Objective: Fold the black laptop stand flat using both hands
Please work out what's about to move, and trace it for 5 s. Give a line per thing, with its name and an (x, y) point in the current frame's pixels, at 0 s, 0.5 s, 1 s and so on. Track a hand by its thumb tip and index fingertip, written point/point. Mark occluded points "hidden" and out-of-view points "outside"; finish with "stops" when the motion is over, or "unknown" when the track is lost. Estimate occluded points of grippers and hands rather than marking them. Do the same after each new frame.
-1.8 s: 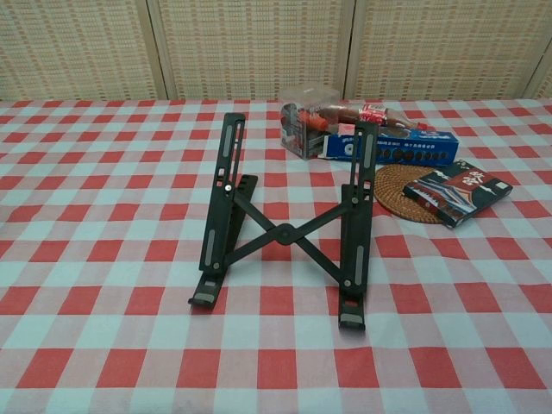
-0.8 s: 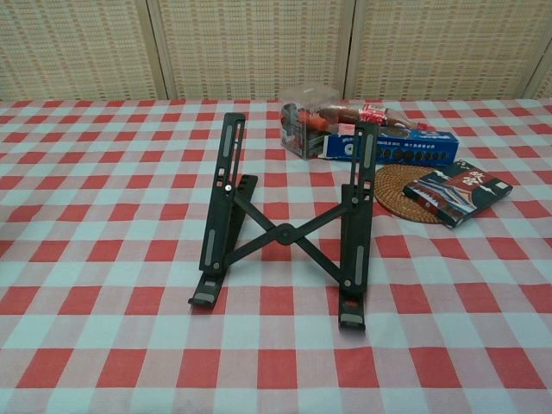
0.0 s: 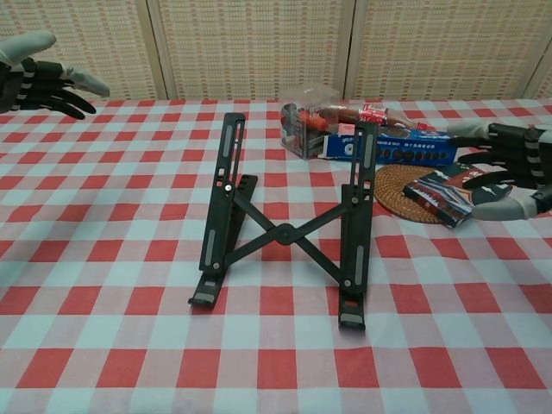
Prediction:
black laptop stand: (285, 224) (285, 224) (234, 235) (218, 241) (216, 237) (209, 236) (201, 243) (199, 248) (197, 251) (196, 254) (195, 257)
left robot hand: (54, 37)/(109, 94) (66, 49)/(115, 104) (70, 59)/(115, 116) (91, 75)/(142, 145) (103, 67)/(160, 151) (62, 34)/(136, 116) (0, 56)/(91, 126) (0, 68)/(82, 135) (0, 76)/(72, 141) (0, 83)/(66, 143) (0, 92)/(67, 142)
right robot hand: (472, 213)/(447, 129) (379, 203)/(364, 145) (311, 211)/(306, 148) (304, 211)/(291, 150) (294, 202)/(285, 138) (311, 222)/(283, 130) (356, 231)/(298, 110) (315, 226)/(264, 109) (290, 256)/(244, 145) (284, 287)/(244, 192) (288, 271)/(249, 187)

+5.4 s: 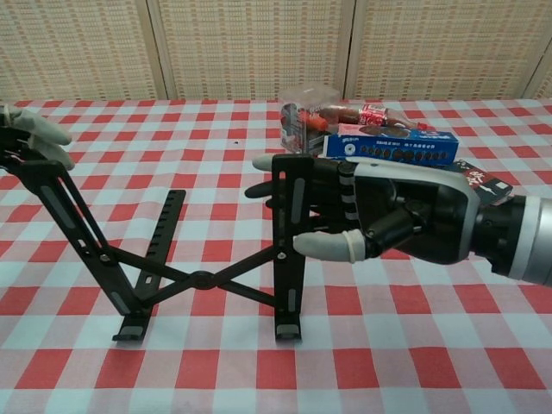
black laptop stand: (195, 259) (195, 259) (195, 259) (195, 259) (195, 259) (196, 258) (191, 257) (182, 258) (181, 260) stops
left robot hand: (0, 99)/(70, 141) (12, 232)/(63, 182) (64, 281)/(112, 223) (97, 285)/(132, 238) (110, 292)/(144, 244) (119, 286)/(152, 249) (115, 281)/(149, 251) (104, 278)/(141, 250) (93, 279)/(130, 251) stops
right robot hand: (293, 242)/(253, 162) (325, 159)/(281, 85) (345, 156)/(301, 85) (353, 166)/(307, 96) (356, 170)/(312, 100) (360, 173)/(316, 103) (361, 179)/(315, 107) (360, 188)/(311, 111) (358, 187)/(311, 111) (361, 189)/(314, 112) (356, 248)/(305, 171)

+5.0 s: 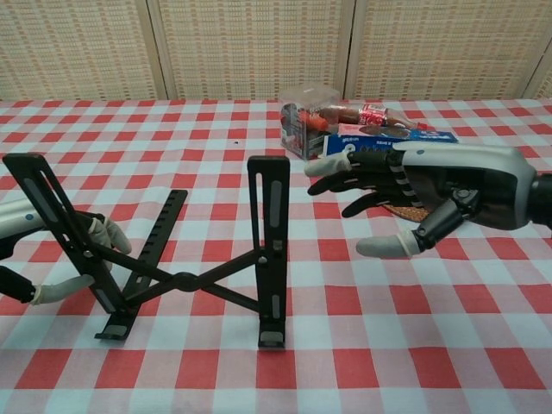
black laptop stand: (178, 260) (179, 260) (181, 258) (181, 257) (182, 257) (180, 257) (182, 259) (193, 249) (202, 257) (209, 267) (209, 267)
left robot hand: (93, 279)/(129, 252) (94, 278)/(130, 251) (96, 276)/(132, 249) (95, 275)/(132, 248) (95, 276)/(132, 248) (95, 276)/(131, 248) (82, 272)/(126, 237) (44, 242)/(97, 197) (48, 213)/(99, 164) (70, 196)/(118, 144) (111, 215)/(162, 156)
right robot hand: (356, 248)/(305, 171) (324, 285)/(298, 254) (297, 299)/(286, 264) (280, 290)/(276, 261) (277, 291)/(275, 262) (275, 292)/(273, 261) (266, 283)/(243, 207) (261, 234)/(251, 143) (282, 216)/(251, 108) (306, 221)/(244, 101) (319, 267)/(226, 169)

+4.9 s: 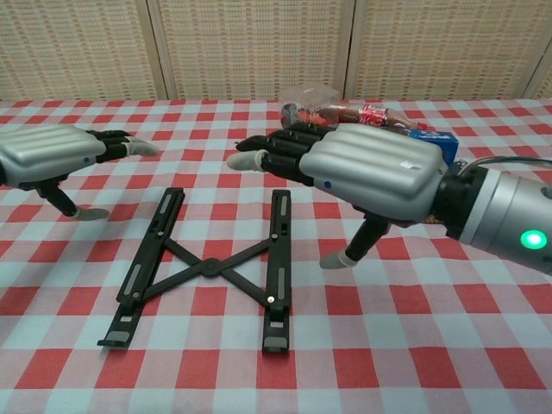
black laptop stand: (209, 267) (209, 267) (209, 267) (209, 267) (203, 265) (196, 263) (198, 264) (196, 269) stops
left robot hand: (109, 213)/(160, 153) (122, 225)/(171, 168) (124, 230)/(172, 173) (126, 232)/(172, 174) (132, 239)/(177, 179) (133, 241)/(180, 182) (144, 245)/(187, 184) (141, 242)/(180, 174) (91, 205)/(127, 137) (63, 203)/(97, 133) (50, 205)/(83, 135)
right robot hand: (321, 263)/(228, 162) (311, 281)/(218, 196) (298, 293)/(210, 218) (292, 294)/(200, 222) (284, 293)/(193, 218) (274, 291)/(183, 212) (260, 288)/(170, 208) (248, 289)/(154, 209) (258, 290)/(148, 226) (257, 291)/(137, 260) (249, 300)/(131, 285)

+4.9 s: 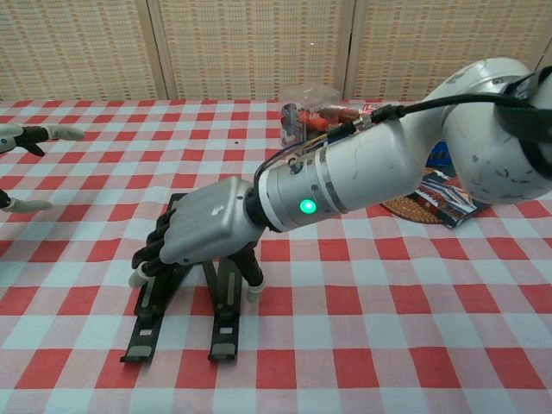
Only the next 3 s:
left robot hand: (51, 205)/(84, 135) (49, 204)/(81, 134) (48, 206)/(81, 136) (47, 208)/(79, 138) (48, 206)/(82, 136) (16, 184)/(46, 110) outside
right robot hand: (250, 300)/(131, 284) (247, 302)/(129, 290) (242, 304)/(140, 293) (231, 304)/(169, 294) (230, 295)/(116, 270) (285, 233)/(190, 171) (462, 163)/(410, 68)

